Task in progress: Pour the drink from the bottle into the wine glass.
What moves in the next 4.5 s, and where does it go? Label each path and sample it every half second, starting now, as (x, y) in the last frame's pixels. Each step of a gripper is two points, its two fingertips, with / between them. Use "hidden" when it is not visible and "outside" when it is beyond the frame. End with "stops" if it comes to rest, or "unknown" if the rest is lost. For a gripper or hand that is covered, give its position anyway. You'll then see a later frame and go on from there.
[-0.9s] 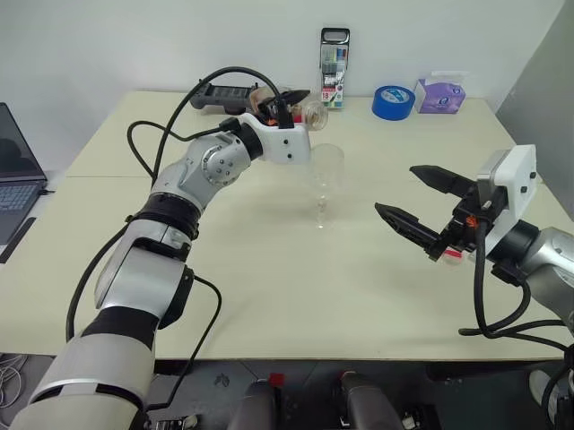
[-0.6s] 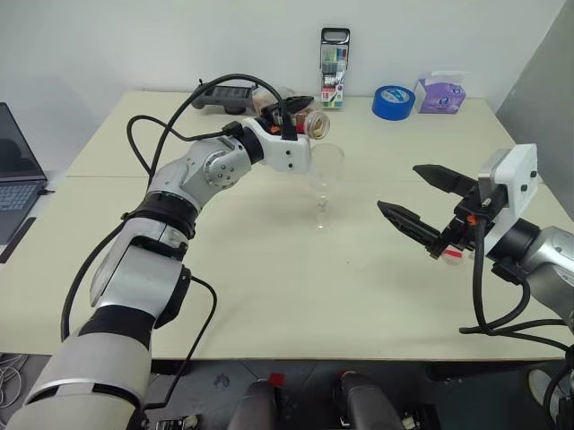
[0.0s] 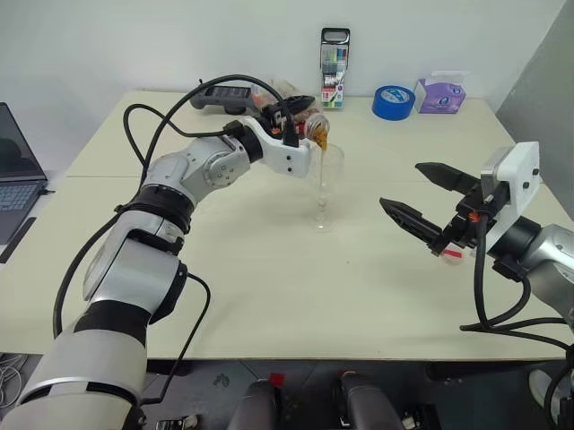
clear plastic drink bottle: (286, 105) (283, 99) (283, 97) (281, 93) (279, 90) (286, 90) (211, 135) (207, 164) (203, 171) (204, 171)
left gripper: (316, 98)/(291, 123) (314, 94)/(288, 119) (314, 92)/(287, 117) (313, 88)/(286, 114) (311, 84)/(284, 111) (301, 63)/(284, 91) (223, 117)/(191, 122) (220, 146)/(187, 150) (217, 157)/(173, 161) (216, 168)/(168, 171)
right gripper: (415, 165)/(379, 199) (416, 165)/(380, 198) (414, 166)/(378, 200) (412, 168)/(377, 201) (409, 170)/(375, 203) (404, 155)/(370, 189) (310, 125)/(280, 167) (298, 164)/(269, 194) (304, 171)/(277, 198) (308, 168)/(280, 195)

